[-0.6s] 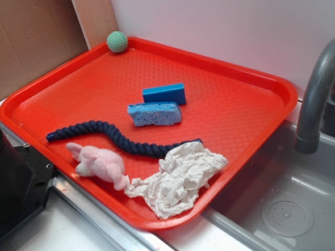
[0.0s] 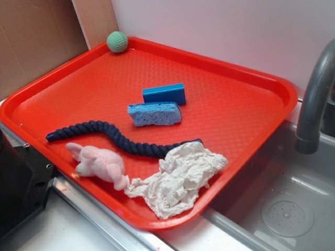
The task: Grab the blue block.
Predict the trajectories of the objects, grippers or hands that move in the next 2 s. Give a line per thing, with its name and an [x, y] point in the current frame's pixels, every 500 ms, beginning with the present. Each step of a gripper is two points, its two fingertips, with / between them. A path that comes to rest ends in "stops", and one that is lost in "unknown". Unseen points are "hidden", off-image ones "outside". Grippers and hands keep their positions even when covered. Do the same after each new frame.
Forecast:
blue rectangular block: [164, 95] [164, 95] [165, 97] [165, 101] [143, 80]
light blue sponge: [155, 114] [155, 114] [152, 115] [145, 117] [141, 119]
robot's right gripper: outside [124, 24]/[144, 37] [157, 74]/[183, 87] [166, 89]/[191, 104] [147, 80]/[165, 91]

